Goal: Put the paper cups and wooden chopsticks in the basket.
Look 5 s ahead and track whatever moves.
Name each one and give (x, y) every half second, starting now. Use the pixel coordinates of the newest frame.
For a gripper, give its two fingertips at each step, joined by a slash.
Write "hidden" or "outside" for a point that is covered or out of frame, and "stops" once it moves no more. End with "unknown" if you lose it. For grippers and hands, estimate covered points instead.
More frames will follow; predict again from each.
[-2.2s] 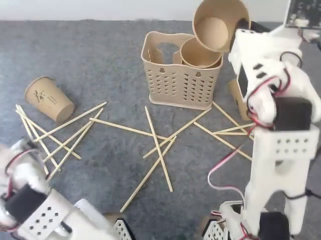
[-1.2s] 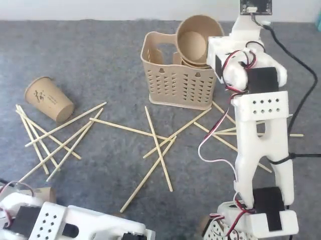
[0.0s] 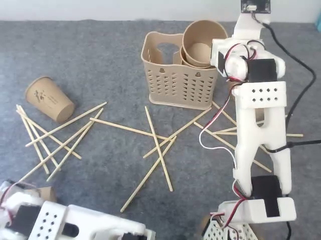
brown paper cup: (203, 47) (202, 51) (200, 56) stops
brown paper cup: (29, 203) (28, 203) (27, 204) (27, 203) (26, 200) (25, 198) hidden hidden hidden hidden hidden
left gripper: (8, 212)/(13, 200) (5, 208)/(13, 193) outside (5, 199)/(25, 186) (11, 197)/(30, 183) (16, 195)/(35, 180) (20, 192)/(39, 177) (22, 188)/(43, 175) (24, 188)/(46, 177) (23, 189)/(44, 180) outside
right gripper: (221, 49)/(230, 50) (230, 63)/(248, 63) (249, 84)/(275, 84) (268, 95)/(297, 98) (279, 111)/(307, 115) (290, 127)/(317, 133) (291, 131)/(317, 137) (290, 132)/(316, 139) (289, 133)/(316, 139) (289, 133)/(316, 139) (280, 142)/(306, 148)

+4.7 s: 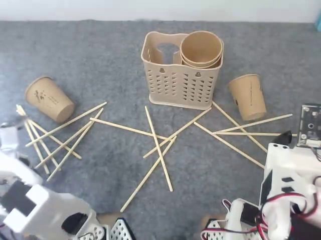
brown paper cup: (248, 97) (248, 97) (248, 97) (248, 97) (248, 97) (248, 97) (249, 101) (255, 111) (259, 118) (261, 133) (253, 149)
brown paper cup: hidden hidden (15, 186) (24, 188) (27, 190) stops
wooden chopstick: (253, 124) (253, 124) (253, 124) (253, 124) (253, 124) (253, 124) (253, 125) (254, 129) stops
left gripper: (21, 189)/(38, 180) outside (11, 175)/(18, 170) (24, 179)/(31, 173) (30, 181)/(36, 175) stops
right gripper: (289, 133)/(316, 139) (274, 149)/(299, 154) (273, 144)/(296, 151) (277, 102)/(298, 109) (261, 80)/(280, 86) (247, 74)/(263, 79) (246, 83)/(258, 85) (253, 94)/(260, 94) (262, 109)/(268, 109) (261, 134)/(271, 134) (268, 150)/(283, 153)

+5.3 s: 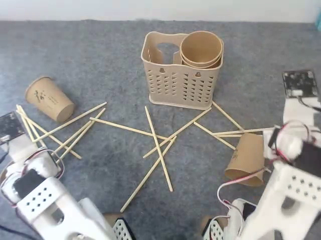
brown paper cup: (248, 160) (248, 160) (248, 160) (247, 157) (247, 154) (251, 138) (258, 115) (247, 86) (207, 48) (199, 45) (200, 49)
right gripper: (273, 157)/(291, 163) (255, 184)/(273, 175) (251, 182)/(265, 172) (251, 174)/(263, 165) (254, 165)/(262, 159) (262, 145)/(269, 143) (274, 120)/(281, 120) (265, 88)/(272, 90) (226, 50)/(233, 50) (228, 38)/(240, 38) (239, 32)/(259, 34)

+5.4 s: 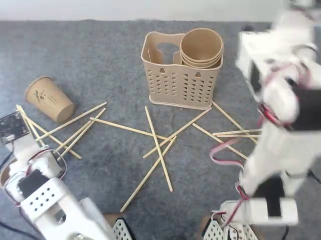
brown paper cup: (27, 189) hidden hidden (59, 125) (127, 70) (175, 35) (202, 35) (201, 41) (200, 47) stops
left gripper: (33, 180)/(39, 175) (34, 172)/(39, 168) (34, 165)/(40, 160) (59, 111)/(65, 108) (126, 55)/(132, 54) (173, 24)/(179, 23) (197, 25)/(204, 25) (177, 26)/(187, 25) (156, 27)/(170, 26) (67, 48)/(82, 43) (13, 75)/(25, 66)
right gripper: (248, 28)/(273, 30) (256, 94)/(276, 96) (263, 159)/(279, 162) (261, 180)/(275, 182) stops

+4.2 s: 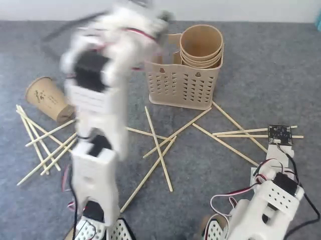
brown paper cup: (50, 100) (50, 100) (50, 100) (51, 100) (59, 104) (76, 113) (93, 122) (100, 126) (101, 127) (101, 127) (95, 125)
wooden chopstick: (66, 124) (66, 124) (66, 124) (66, 124) (69, 127) (76, 133) (83, 139) (85, 142) stops
wooden chopstick: (73, 142) (73, 142) (73, 142) (73, 142) (75, 143) (79, 147) (84, 151) stops
wooden chopstick: (55, 153) (55, 153) (55, 153) (55, 153) (57, 155) (63, 161) (68, 167) (71, 169) stops
left gripper: (148, 28)/(163, 26) (13, 62)/(28, 54) (13, 84)/(23, 74) (26, 88)/(33, 81) (42, 96)/(47, 92) (63, 110)/(68, 106) (83, 124)/(88, 121) (90, 127)/(102, 125) (80, 123)/(98, 122) (73, 124)/(86, 125) (77, 126)/(83, 128)

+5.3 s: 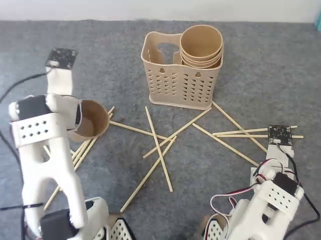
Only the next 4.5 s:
brown paper cup: (88, 122) (103, 82) (148, 33) (170, 29) (185, 37) (200, 46) stops
left gripper: (69, 122)/(75, 123) (80, 84)/(86, 83) (110, 33)/(118, 29) (130, 22)/(145, 19) (147, 22)/(168, 21) (163, 23)/(191, 22) (68, 56)/(101, 51) (51, 129)/(78, 118) (62, 159)/(83, 149) (63, 161)/(83, 151)
right gripper: (260, 180)/(274, 182) (260, 180)/(274, 182) (260, 180)/(274, 182) (260, 180)/(274, 182) (260, 180)/(274, 182) (260, 180)/(274, 182) (260, 180)/(274, 182) (270, 171)/(284, 171) (266, 153)/(281, 151) (255, 134)/(269, 131)

